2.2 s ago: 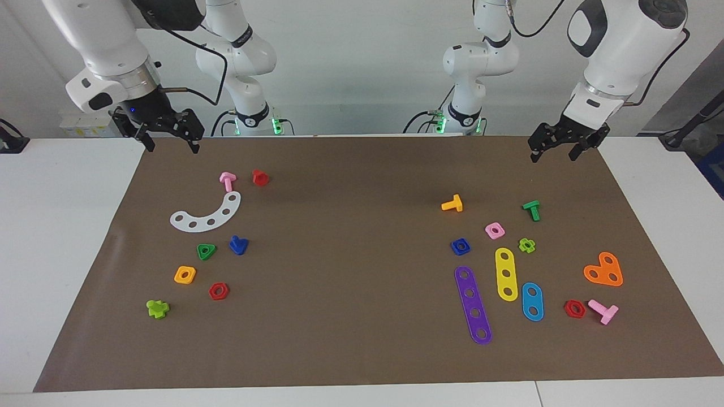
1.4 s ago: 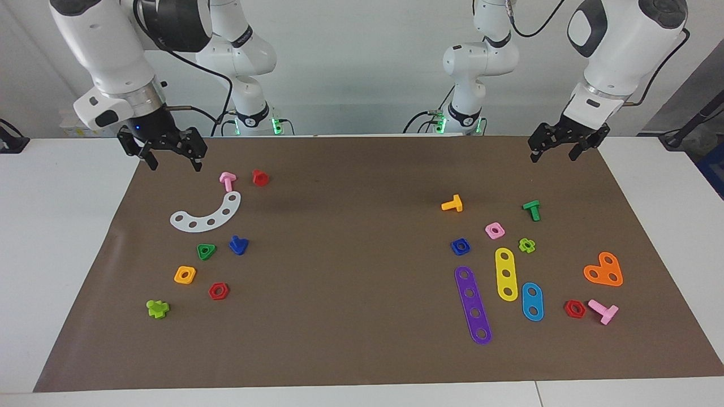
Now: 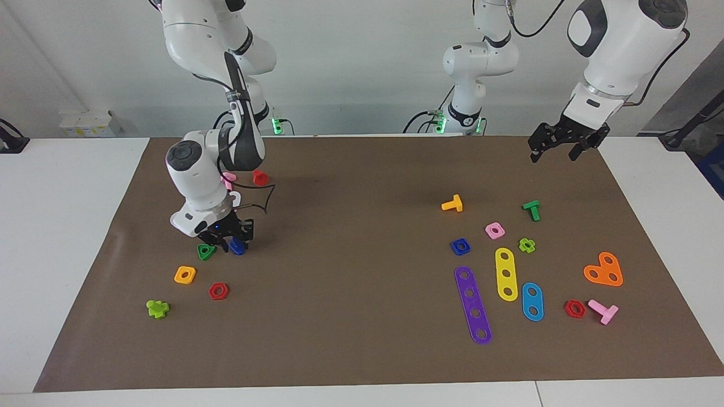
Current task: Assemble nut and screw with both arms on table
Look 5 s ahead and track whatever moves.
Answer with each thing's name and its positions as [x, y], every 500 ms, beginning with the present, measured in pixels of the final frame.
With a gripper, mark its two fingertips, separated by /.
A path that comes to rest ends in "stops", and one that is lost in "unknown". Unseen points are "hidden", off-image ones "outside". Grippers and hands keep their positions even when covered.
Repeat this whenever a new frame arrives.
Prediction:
blue screw: [239, 245] [236, 246] [237, 246] [240, 245] [239, 245] [238, 245] [237, 246] [237, 246] [269, 238] [363, 232] [380, 241]
robot's right gripper: [227, 250]/[246, 247] [226, 253]/[245, 251] [227, 253]/[245, 251] [236, 252]/[236, 252] [233, 252]/[236, 251] [222, 246]/[248, 242] [230, 245]/[240, 244] [230, 245]/[237, 244] [294, 226]/[301, 226] [367, 231]/[374, 232] [376, 241]/[383, 242]

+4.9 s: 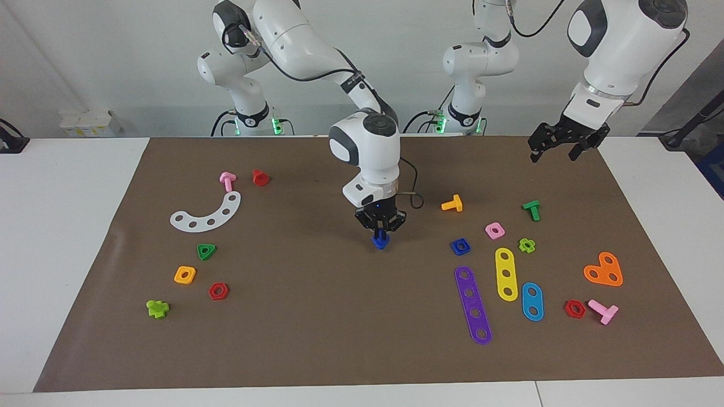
robot's left gripper: [536, 159]/[572, 157] [531, 159]/[567, 157] [535, 162]/[571, 160] [529, 169]/[563, 167] [496, 211]/[527, 206] [473, 237]/[499, 228] [457, 250]/[478, 241] [454, 250]/[471, 241] [451, 248]/[465, 241] [453, 247]/[465, 242] [456, 252]/[470, 247]
robot's right gripper: [377, 240]/[383, 241] [377, 244]/[383, 244] [361, 241]/[390, 245] [279, 219]/[315, 227] [192, 182]/[231, 188] [156, 151]/[196, 155] [153, 151]/[194, 154] stops

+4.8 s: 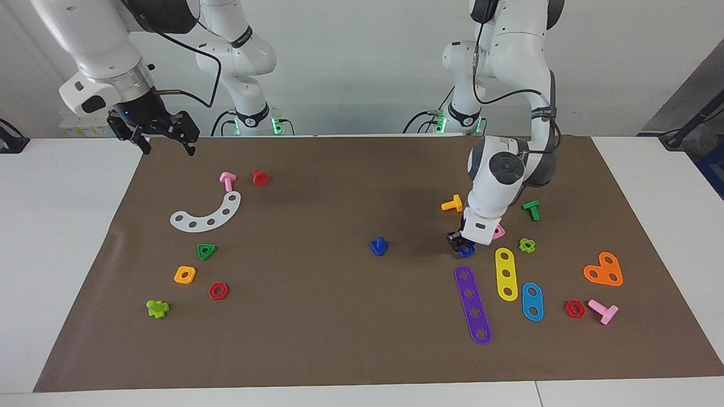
blue square nut: [466, 250] [442, 257] [414, 255] [389, 245] [383, 242] stops
robot's left gripper: [457, 249]/[470, 243] [436, 256]/[451, 252] [393, 253]/[409, 250] [380, 243]/[396, 241] [375, 239]/[391, 237] [371, 237]/[387, 236] [372, 237]/[387, 236] [372, 237]/[388, 235] [371, 239]/[386, 237] [367, 238]/[393, 235] [419, 242]/[446, 235]

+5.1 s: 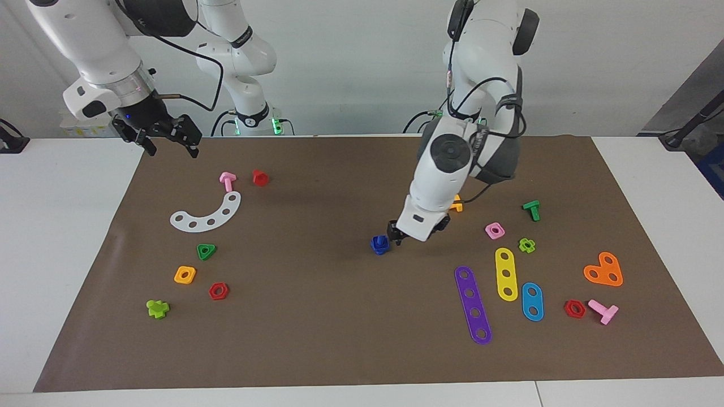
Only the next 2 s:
robot's left gripper: [431, 240]/[458, 233] [520, 213]/[549, 208] [558, 184]/[593, 181] [544, 154]/[580, 152] [544, 152]/[581, 150]

